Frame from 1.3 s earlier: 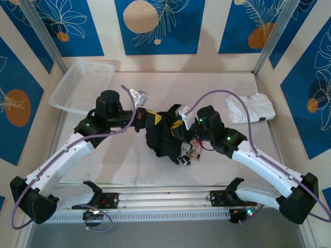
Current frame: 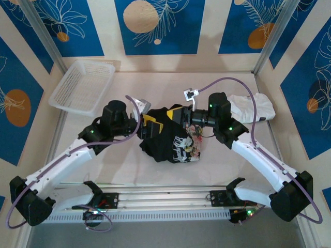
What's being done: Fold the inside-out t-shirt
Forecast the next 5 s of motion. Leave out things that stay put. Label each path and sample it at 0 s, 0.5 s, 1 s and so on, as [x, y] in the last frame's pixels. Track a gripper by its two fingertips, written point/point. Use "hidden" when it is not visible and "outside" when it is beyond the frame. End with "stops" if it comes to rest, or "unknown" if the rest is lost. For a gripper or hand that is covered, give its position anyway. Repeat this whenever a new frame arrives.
robot's left gripper: [155, 121]/[162, 126] [164, 122]/[164, 122] [169, 114]/[169, 114] [174, 113]/[174, 113] [156, 104]/[161, 106] [160, 118]/[168, 122] [164, 115]/[164, 115] [160, 112]/[160, 112] [151, 115]/[157, 117] [152, 109]/[164, 116] [162, 106]/[168, 110]
robot's right gripper: [168, 112]/[168, 112] [169, 113]/[169, 112] [181, 113]/[186, 110] [169, 128]/[176, 121] [173, 116]/[173, 116] [173, 115]/[173, 115] [182, 114]/[183, 113] [182, 117]/[182, 117] [176, 120]/[176, 119] stops

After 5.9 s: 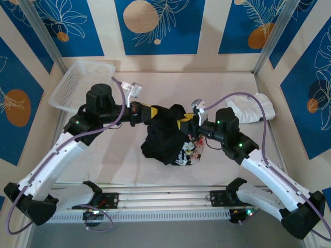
robot's left gripper: [156, 110]/[156, 110] [158, 111]/[158, 111] [145, 106]/[147, 107] [131, 114]/[145, 116] [142, 125]/[148, 125] [144, 126]/[145, 126] [138, 124]/[143, 125] [143, 134]/[151, 138] [150, 133]/[157, 134] [153, 133]/[157, 134] [151, 130]/[151, 130]
robot's right gripper: [177, 120]/[180, 118] [168, 121]/[174, 113] [159, 119]/[159, 119] [160, 114]/[160, 114] [164, 112]/[164, 112] [170, 112]/[170, 111] [169, 114]/[170, 114] [168, 111]/[168, 111] [168, 110]/[168, 110] [168, 110]/[169, 110] [178, 107]/[179, 106]

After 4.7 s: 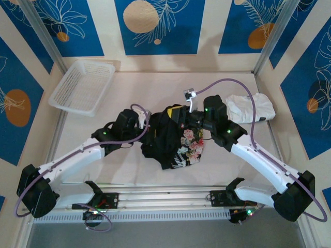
robot's left gripper: [154, 132]/[155, 132] [150, 131]/[150, 131] [153, 136]/[153, 136] [150, 127]/[150, 127] [156, 125]/[156, 125] [155, 129]/[155, 129] [155, 130]/[155, 130] [147, 120]/[147, 120] [134, 116]/[143, 120] [138, 115]/[150, 119] [149, 115]/[152, 116]
robot's right gripper: [169, 110]/[169, 110] [184, 102]/[185, 102] [181, 105]/[182, 105] [178, 108]/[178, 107] [181, 111]/[189, 107] [164, 134]/[168, 119] [160, 134]/[161, 127] [155, 124]/[156, 124] [155, 121]/[155, 121] stops

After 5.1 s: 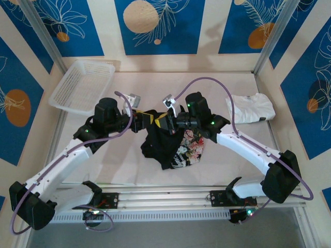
black floral-print t-shirt: [172, 136] [171, 136] [169, 135] [168, 135] [158, 111] [155, 126] [159, 134] [160, 134] [154, 128] [144, 121] [143, 126]
robot's left gripper: [149, 115]/[152, 116] [144, 116]/[144, 116] [131, 117]/[131, 117] [124, 119]/[124, 119] [100, 83]/[100, 83] [91, 104]/[91, 104] [94, 108]/[94, 108] [98, 108]/[98, 108] [86, 98]/[86, 98] [52, 87]/[52, 87] [79, 107]/[79, 107]
robot's right gripper: [156, 121]/[156, 120] [159, 121]/[165, 117] [177, 117]/[190, 115] [177, 117]/[177, 117] [211, 76]/[212, 76] [208, 124]/[214, 126] [201, 135]/[211, 137] [208, 135]/[216, 138] [212, 113]/[213, 113] [215, 103]/[216, 103] [195, 124]/[195, 125]

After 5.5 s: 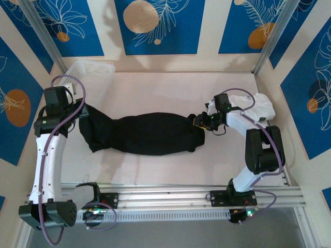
black floral-print t-shirt: [142, 132] [142, 132] [142, 132] [142, 132] [143, 125] [146, 105] [148, 116] [156, 105] [137, 81] [149, 124] [160, 128]
robot's left gripper: [81, 105]/[81, 105] [82, 105]/[82, 105] [83, 105]/[83, 105] [83, 105]/[83, 105] [84, 105]/[84, 105] [46, 70]/[46, 70] [57, 56]/[57, 56] [71, 36]/[71, 36] [13, 44]/[13, 44] [20, 25]/[20, 25] [103, 45]/[104, 45]
robot's right gripper: [194, 124]/[199, 126] [194, 131]/[201, 134] [195, 131]/[199, 133] [196, 132]/[199, 133] [202, 126]/[203, 126] [244, 85]/[244, 85] [249, 73]/[250, 73] [236, 51]/[237, 51] [280, 65]/[281, 64] [279, 62]/[280, 61] [224, 59]/[224, 59]

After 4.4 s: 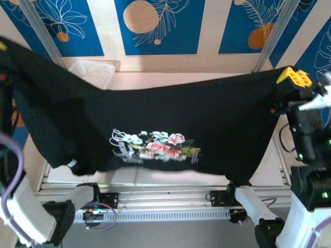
black floral-print t-shirt: [146, 123] [159, 129] [160, 122] stops
robot's left gripper: outside [95, 45]/[95, 45] [109, 63]/[120, 60] [119, 106]/[131, 101] [123, 143]/[136, 140] [126, 146]/[139, 144] [129, 145]/[142, 144] [131, 144]/[144, 143] stops
robot's right gripper: [290, 67]/[290, 67] [232, 59]/[232, 59] [209, 74]/[217, 75] [224, 126]/[234, 130] [230, 138]/[238, 145] [225, 139]/[228, 141] [215, 131]/[223, 133] [234, 144]/[241, 150] [230, 143]/[236, 148] [232, 143]/[238, 149] [231, 148]/[237, 153]

